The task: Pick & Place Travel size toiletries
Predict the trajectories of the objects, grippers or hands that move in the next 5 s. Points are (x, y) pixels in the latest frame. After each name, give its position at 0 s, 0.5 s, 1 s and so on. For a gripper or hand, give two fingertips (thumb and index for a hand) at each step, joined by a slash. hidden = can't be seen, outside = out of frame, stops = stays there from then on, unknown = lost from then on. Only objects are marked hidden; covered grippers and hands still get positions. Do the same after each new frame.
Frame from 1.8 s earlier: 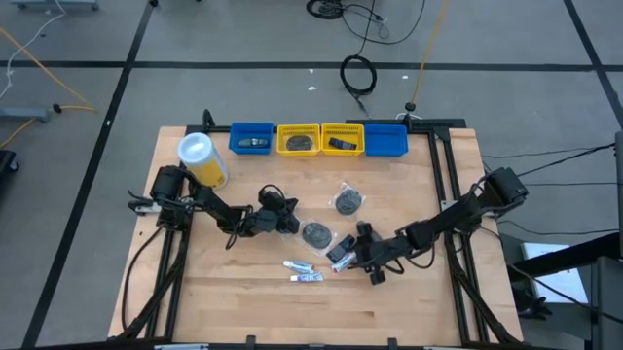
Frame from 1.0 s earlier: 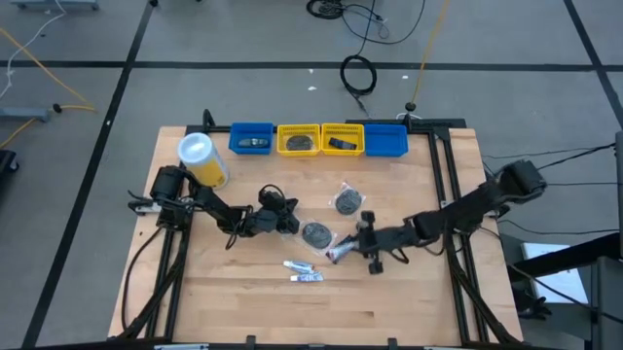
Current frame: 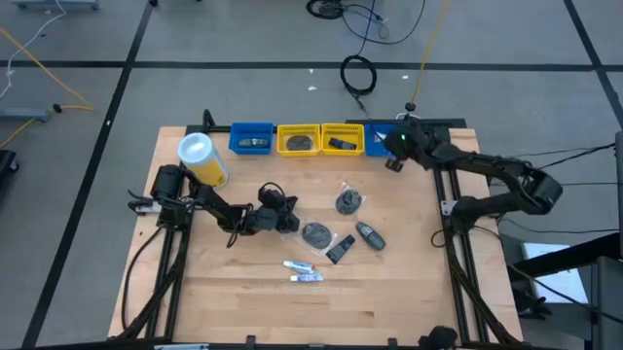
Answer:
robot's left gripper: (297, 197)/(298, 198) (297, 197)/(298, 198) (297, 197)/(298, 198) (299, 199)/(299, 200) (280, 178)/(281, 179) (277, 161)/(278, 162) (296, 183)/(297, 184) (303, 189)/(303, 190) (304, 190)/(305, 191) (304, 190)/(305, 191) (311, 193)/(311, 195)
robot's right gripper: (393, 140)/(395, 135) (390, 140)/(392, 134) (382, 131)/(388, 121) (349, 164)/(352, 155) (356, 197)/(358, 189) (361, 198)/(365, 191) (364, 211)/(367, 200) (373, 235)/(375, 219) (368, 241)/(370, 225) (371, 248)/(374, 232) (367, 238)/(369, 227)

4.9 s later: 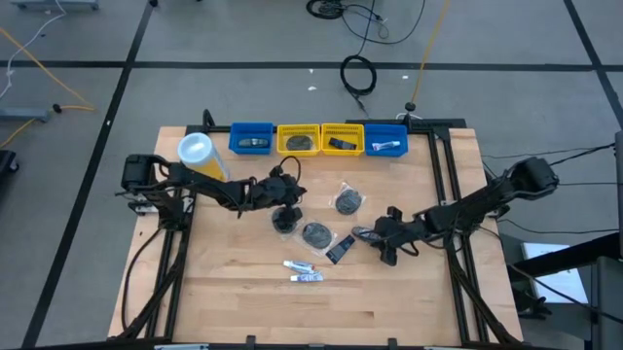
small grey bottle: (368, 235) (356, 230) (344, 226) (335, 222) (335, 224) (336, 225) (332, 224) (312, 211) (297, 201) hidden hidden
robot's left gripper: (307, 189)/(307, 191) (324, 209)/(322, 223) (337, 212)/(332, 234) (345, 216)/(339, 237) (346, 218)/(341, 236) (348, 220)/(343, 237) (346, 223)/(343, 234) (341, 221)/(338, 232) (297, 171)/(298, 181) (256, 129)/(261, 139) (244, 123)/(252, 132)
robot's right gripper: (370, 244)/(372, 232) (351, 227)/(351, 215) (341, 230)/(339, 219) (341, 233)/(336, 222) (341, 233)/(336, 222) (341, 233)/(336, 222) (341, 233)/(336, 222) (342, 227)/(335, 210) (347, 221)/(344, 204) stops

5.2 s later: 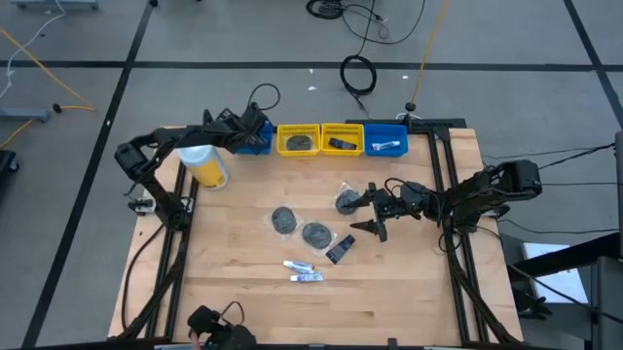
round grey pad in clear wrapper: (283, 220) (283, 220) (283, 220) (283, 220) (283, 220) (283, 220) (287, 217) (292, 219) (296, 186) (303, 135) (302, 139)
hand on the left: (205, 345)/(194, 332) (214, 346)/(202, 334) (222, 347)/(211, 336) outside outside outside outside outside outside outside outside
robot's left gripper: (240, 124)/(249, 131) (248, 125)/(258, 132) (240, 115)/(256, 126) (288, 147)/(297, 158) (307, 205)/(308, 222) (274, 199)/(281, 212) (280, 201)/(285, 210) (290, 208)/(290, 209) (292, 174)/(292, 174) (295, 124)/(295, 124) (293, 128)/(297, 129)

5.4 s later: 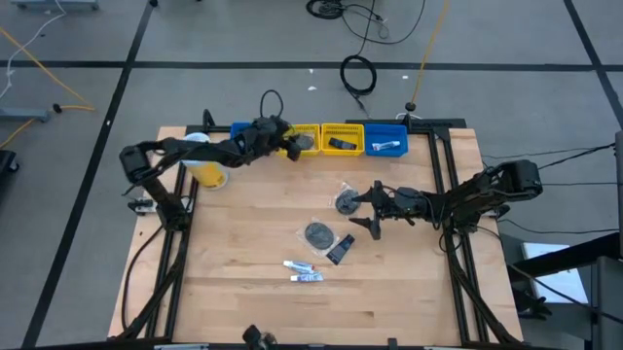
white and blue toothpaste tube: (299, 266) (299, 266) (299, 266) (299, 266) (299, 266) (299, 266) (299, 264) (306, 239) hidden hidden hidden
robot's left gripper: (291, 128)/(300, 135) (294, 173)/(299, 180) (276, 199)/(280, 203) (272, 203)/(277, 206) (278, 208)/(283, 212) (277, 220)/(281, 224) (276, 228)/(280, 233) (273, 231)/(277, 236) (274, 219)/(279, 224) (276, 209)/(281, 213) (276, 203)/(281, 206)
robot's right gripper: (349, 217)/(351, 200) (349, 218)/(351, 201) (349, 223)/(350, 204) (333, 234)/(331, 215) (309, 254)/(309, 237) (295, 263)/(297, 248) (294, 267)/(296, 257) (296, 254)/(297, 251) (349, 165)/(350, 162) (386, 142)/(387, 139) (380, 141)/(381, 137)

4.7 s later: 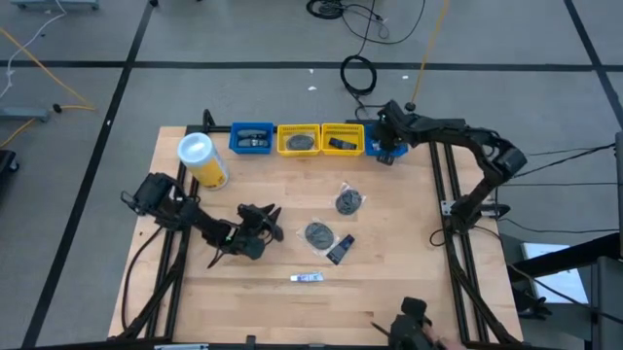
dark navy tube: (340, 249) (340, 249) (340, 249) (340, 249) (340, 249) (341, 208) (343, 167) (345, 140) stops
hand on the right: (417, 337)/(425, 325) (426, 333)/(438, 318) outside outside outside outside outside (380, 347)/(390, 337) (375, 336)/(386, 324) (376, 334)/(387, 321) outside
robot's right gripper: (381, 141)/(382, 138) (383, 137)/(386, 129) (373, 148)/(380, 134) (348, 234)/(343, 219) (349, 252)/(342, 236) (344, 250)/(340, 240) (340, 195)/(342, 187) (349, 142)/(352, 134) (344, 139)/(348, 131) (343, 136)/(350, 125) (339, 161)/(343, 147)

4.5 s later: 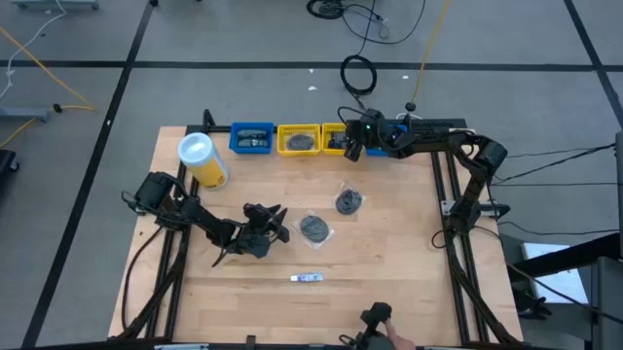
round grey pad in clear wrapper: (348, 201) (348, 201) (348, 201) (343, 206) (338, 209) (333, 208) (329, 206) (321, 197) (307, 160) (300, 130) (300, 133)
robot's left gripper: (282, 205)/(288, 208) (282, 205)/(288, 208) (282, 205)/(288, 208) (282, 204)/(288, 208) (304, 198)/(308, 203) (319, 190)/(326, 205) (324, 199)/(327, 211) (325, 205)/(326, 206) (301, 148)/(301, 149) (297, 132)/(298, 132) (294, 133)/(302, 134)
robot's right gripper: (343, 136)/(350, 125) (339, 161)/(343, 147) (358, 197)/(363, 184) (355, 201)/(357, 194) (348, 201)/(348, 201) (343, 202)/(343, 202) (341, 199)/(341, 199) (341, 200)/(342, 197) (353, 193)/(355, 187) stops

